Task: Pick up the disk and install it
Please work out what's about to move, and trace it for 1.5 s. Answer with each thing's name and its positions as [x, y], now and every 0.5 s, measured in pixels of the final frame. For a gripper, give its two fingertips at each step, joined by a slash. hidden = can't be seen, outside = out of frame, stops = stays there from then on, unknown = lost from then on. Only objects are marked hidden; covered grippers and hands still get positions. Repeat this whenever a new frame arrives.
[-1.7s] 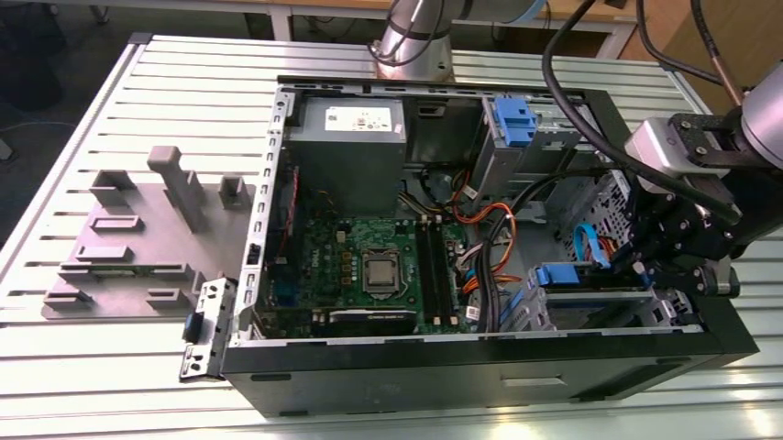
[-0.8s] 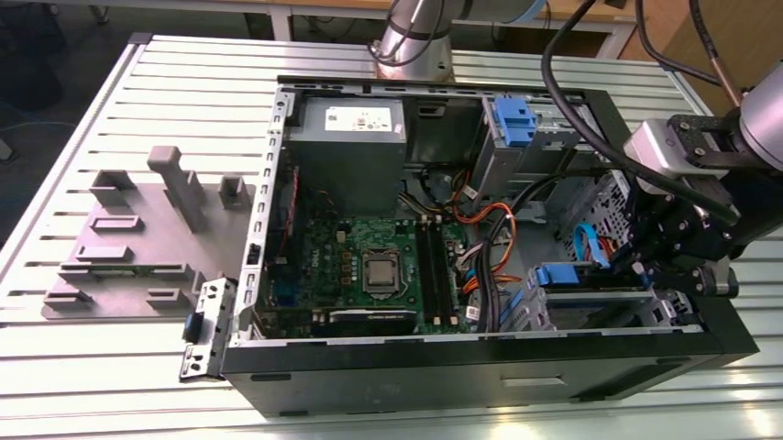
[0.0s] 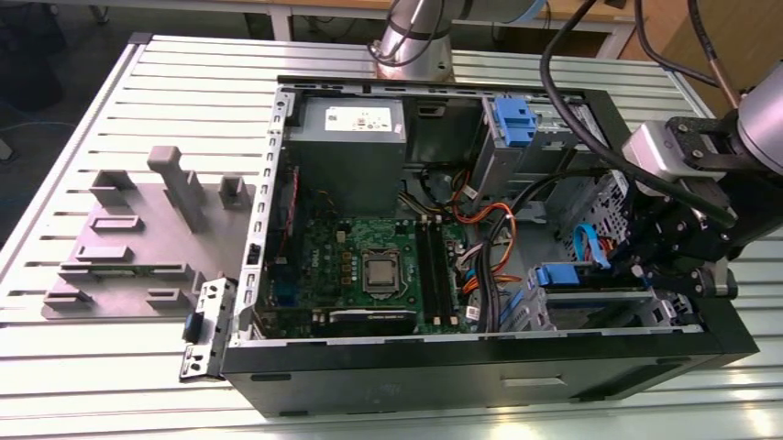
gripper: [632, 262]/[635, 269] [632, 258]/[638, 271] [639, 251]/[644, 264] [642, 248]/[647, 261]

